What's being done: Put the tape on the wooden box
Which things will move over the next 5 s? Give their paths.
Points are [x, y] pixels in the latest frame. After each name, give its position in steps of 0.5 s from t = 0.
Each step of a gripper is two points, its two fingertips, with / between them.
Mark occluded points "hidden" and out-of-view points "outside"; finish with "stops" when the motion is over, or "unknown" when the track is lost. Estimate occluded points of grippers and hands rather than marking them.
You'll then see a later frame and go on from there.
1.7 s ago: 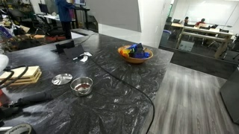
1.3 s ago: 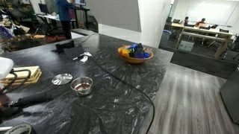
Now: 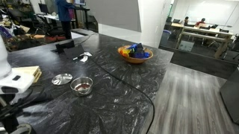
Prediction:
black tape roll: [21, 133] [21, 133] [27, 131] [33, 129] [35, 110] [35, 87] [35, 67] [32, 65] [28, 64] [24, 66] [21, 69]
black two-finger gripper: outside outside outside [32, 130]/[29, 131] [31, 111]/[28, 113] [30, 88]/[27, 90] [29, 68]/[26, 70] [25, 66]/[22, 68] [21, 65]/[18, 66] [17, 67]/[13, 68] [14, 69]/[10, 71]

